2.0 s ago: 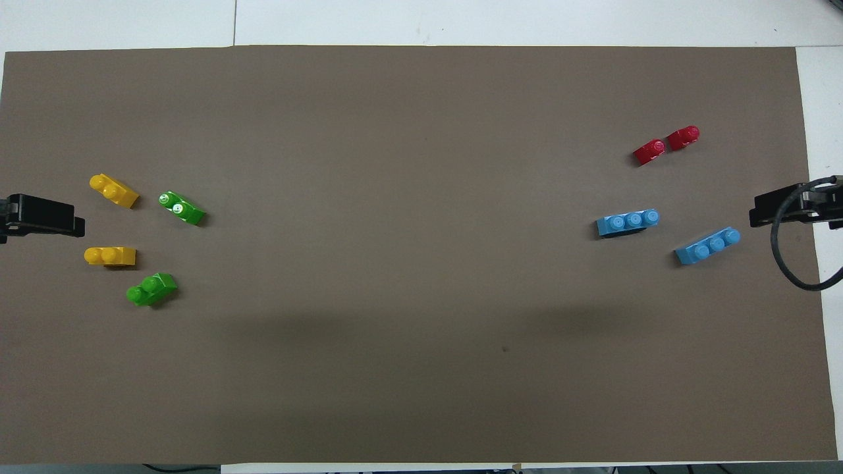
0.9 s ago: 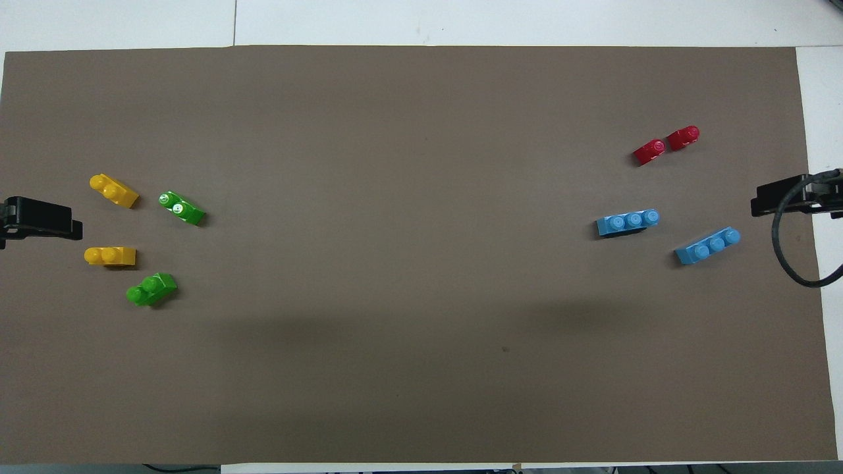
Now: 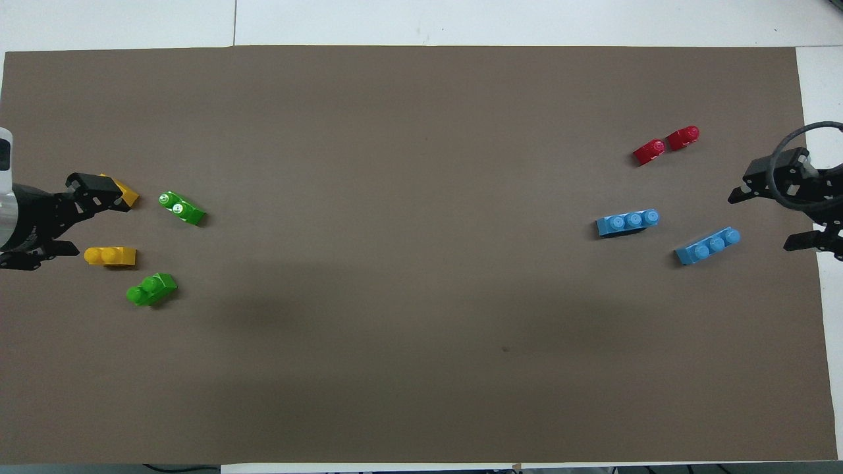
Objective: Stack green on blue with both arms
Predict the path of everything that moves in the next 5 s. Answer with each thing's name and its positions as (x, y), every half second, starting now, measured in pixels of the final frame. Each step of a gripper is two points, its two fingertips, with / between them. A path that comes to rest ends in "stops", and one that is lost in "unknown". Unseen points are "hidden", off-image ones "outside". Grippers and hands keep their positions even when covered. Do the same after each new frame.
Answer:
green brick: (182, 208) (182, 208) (182, 208) (182, 208) (182, 208) (182, 208) (183, 208) (183, 207) (181, 204) (190, 208) (235, 207)
blue brick: (627, 222) (627, 222) (627, 222) (627, 222) (627, 222) (627, 222) (627, 222) (627, 222) (630, 228) (628, 228) (576, 212)
robot's left gripper: (131, 205)/(88, 246) (157, 193)/(124, 235) (168, 186)/(141, 228) (173, 178)/(149, 219) (175, 175)/(152, 216) (181, 183)/(162, 223) (182, 189)/(169, 218) (181, 195)/(174, 210) (180, 190)/(171, 206) (211, 196)/(204, 215) (254, 196)/(253, 216)
robot's right gripper: (772, 245)/(728, 194) (726, 241)/(703, 183) (701, 233)/(682, 180) (689, 231)/(671, 183) (665, 233)/(650, 187) (649, 240)/(635, 196) (652, 245)/(638, 201) (649, 245)/(636, 203) (642, 234)/(636, 216) (621, 224)/(616, 207) (522, 228)/(519, 210)

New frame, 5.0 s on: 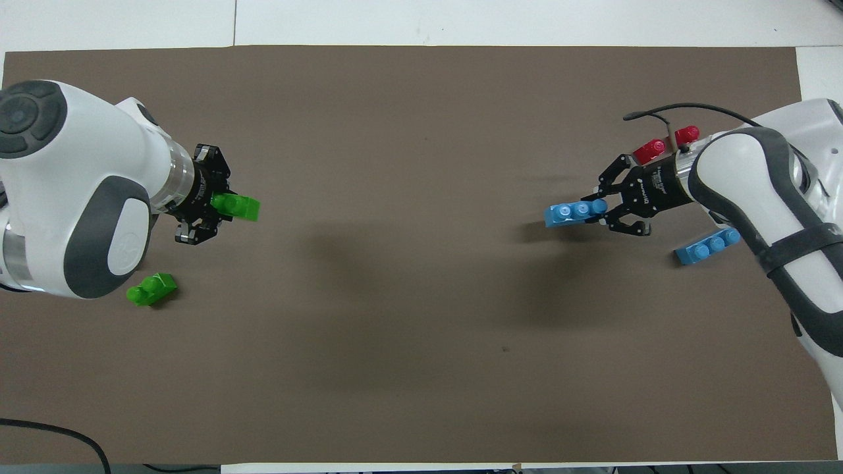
green brick: (236, 207) (293, 212) (312, 218) (356, 239) (381, 261) (387, 265) (389, 266) (389, 263) (390, 253) hidden hidden
blue brick: (576, 212) (424, 228) (404, 240) (405, 239) (400, 245) stops
robot's left gripper: (255, 196)/(254, 216) (283, 206)/(285, 226) (296, 210)/(299, 231) (343, 234)/(346, 254) (368, 254)/(372, 273) (375, 260)/(380, 278) (377, 260)/(380, 277) (377, 253)/(379, 271) (380, 246)/(382, 264) (380, 243)/(381, 260) (376, 236)/(377, 253)
robot's right gripper: (521, 228)/(518, 210) (418, 243)/(418, 224) (414, 248)/(415, 231) (415, 249)/(416, 231) (410, 254)/(411, 237) stops

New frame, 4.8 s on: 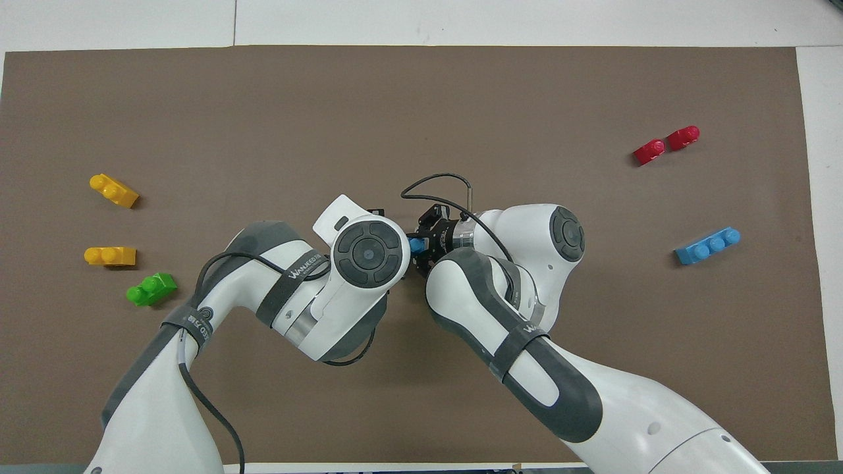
robot's left gripper: (378, 240)/(379, 258) (378, 233)/(379, 250) (379, 233)/(379, 250) (379, 233)/(379, 250) (378, 222)/(379, 261) (378, 218)/(379, 265) (361, 202)/(363, 251) (338, 192)/(341, 244) (327, 190)/(329, 243) (233, 177)/(214, 235) (123, 213)/(70, 258)
robot's right gripper: (409, 254)/(409, 238) (409, 254)/(409, 237) (409, 254)/(409, 237) (411, 260)/(412, 238) (416, 281)/(418, 236) (416, 281)/(418, 236) (427, 276)/(429, 231) (508, 256)/(504, 211) (585, 241)/(570, 192) (671, 233)/(636, 187) (751, 229)/(696, 198)

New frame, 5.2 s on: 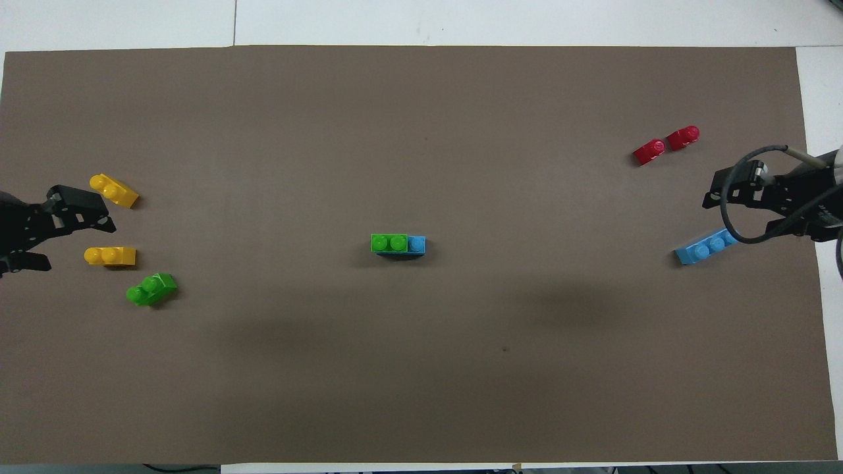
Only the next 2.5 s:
robot's left gripper: (101, 225)/(40, 260) (71, 221)/(2, 245) (92, 204)/(25, 224) (91, 212)/(21, 226) (90, 207)/(20, 219) (89, 196)/(19, 208)
robot's right gripper: (769, 228)/(710, 202) (817, 235)/(747, 227) (842, 244)/(767, 238) outside/(769, 239) (837, 246)/(764, 238) (836, 240)/(763, 231)

